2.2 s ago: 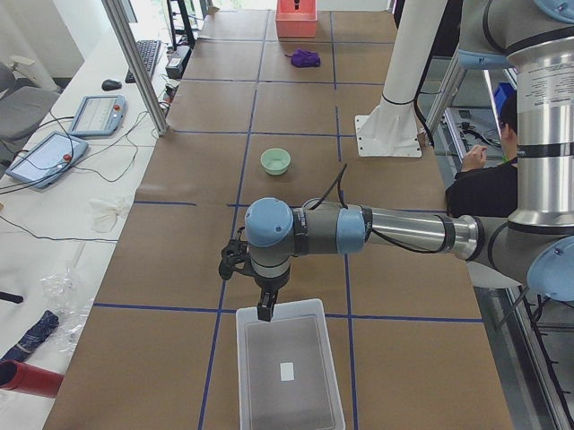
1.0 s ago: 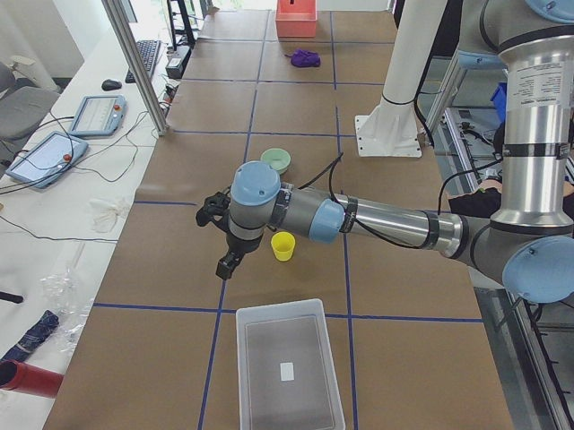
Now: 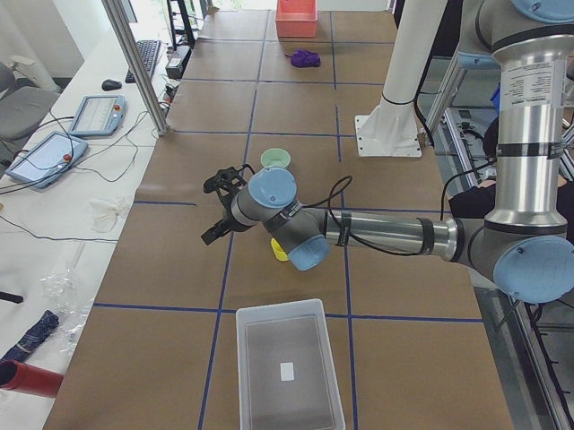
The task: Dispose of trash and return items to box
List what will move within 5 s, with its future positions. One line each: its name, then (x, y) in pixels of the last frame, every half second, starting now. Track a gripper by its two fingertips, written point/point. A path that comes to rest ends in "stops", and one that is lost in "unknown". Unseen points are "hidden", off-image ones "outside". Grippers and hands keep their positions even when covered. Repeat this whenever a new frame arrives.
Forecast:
yellow cup: (283, 246) (283, 246) (283, 246) (283, 246) (283, 246) (289, 245) (282, 265) (273, 289) (277, 306) (288, 321) (294, 326)
robot's left gripper: (224, 237)/(249, 219) (250, 249)/(264, 228) (267, 253)/(273, 239) (275, 258)/(281, 245) (278, 250)/(278, 249) (283, 245)/(283, 245) (271, 264)/(271, 264) (256, 299)/(257, 298) (258, 332)/(259, 331) (276, 327)/(277, 327) (288, 329)/(290, 328)

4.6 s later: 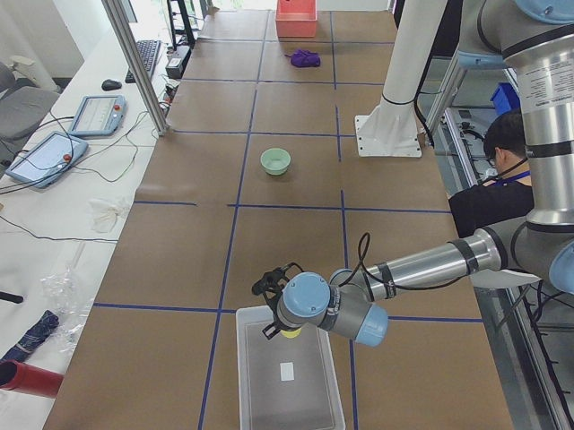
yellow cup: (291, 324) (295, 327) (299, 329) (300, 331) stops
purple cloth: (305, 58) (305, 58) (305, 58) (305, 58) (305, 58) (305, 58) (305, 58) (304, 56) (300, 39) (295, 15) (292, 2)
robot's left gripper: (280, 326)/(281, 325) (287, 331)/(293, 326) (265, 317)/(290, 297) (233, 275)/(259, 256) (223, 263)/(249, 245) (218, 257)/(245, 240) stops
robot's right gripper: (288, 3)/outside (287, 3)/outside (285, 3)/outside (285, 14)/(280, 9) (294, 35)/(290, 27) (300, 56)/(298, 47) (302, 63)/(300, 56) (300, 57)/(299, 56) (295, 32)/(294, 31) outside outside

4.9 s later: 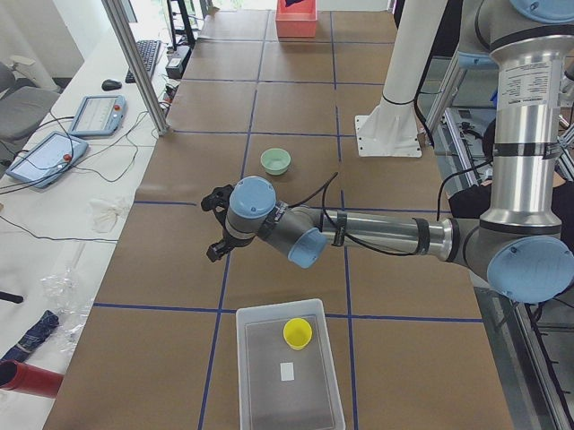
light green bowl: (275, 161) hidden hidden hidden (275, 161) (275, 161) (274, 161) (269, 176) (258, 210) (248, 243) (261, 285)
robot's left gripper: (218, 256)/(245, 239) (217, 250)/(243, 232) (229, 209)/(247, 188) (253, 177)/(260, 157) (267, 173)/(267, 159) (271, 176)/(271, 163) (275, 175)/(274, 170) (276, 165)/(276, 165) (252, 171)/(253, 170) (233, 232)/(233, 232) (230, 316)/(230, 316)
robot's right gripper: outside outside (290, 5)/outside (288, 8)/(284, 1) stops

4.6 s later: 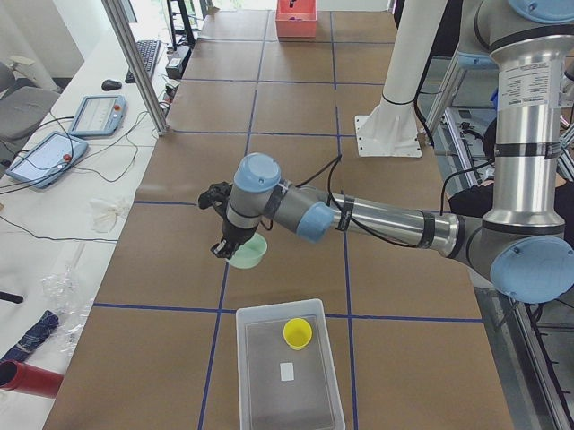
light green bowl: (246, 251) (265, 296) (285, 341) (304, 385) (299, 391) stops
robot's left gripper: (229, 254)/(229, 253) (235, 331)/(235, 330) (272, 376)/(273, 375) (290, 393)/(291, 391) (269, 381)/(285, 364) (239, 321)/(258, 293) (245, 303)/(258, 273) (270, 316)/(277, 284) (270, 316)/(277, 284) (267, 311)/(274, 279) (266, 310)/(274, 278)
robot's right gripper: (291, 9)/(287, 2) (291, 9)/(287, 2) (290, 9)/(286, 2) (290, 9)/(286, 2) (290, 9)/(285, 2) (287, 8)/(285, 2) (290, 17)/(288, 11) (293, 17)/(293, 10) (296, 11)/(296, 4) (299, 12)/(299, 5) (301, 14)/(301, 6)

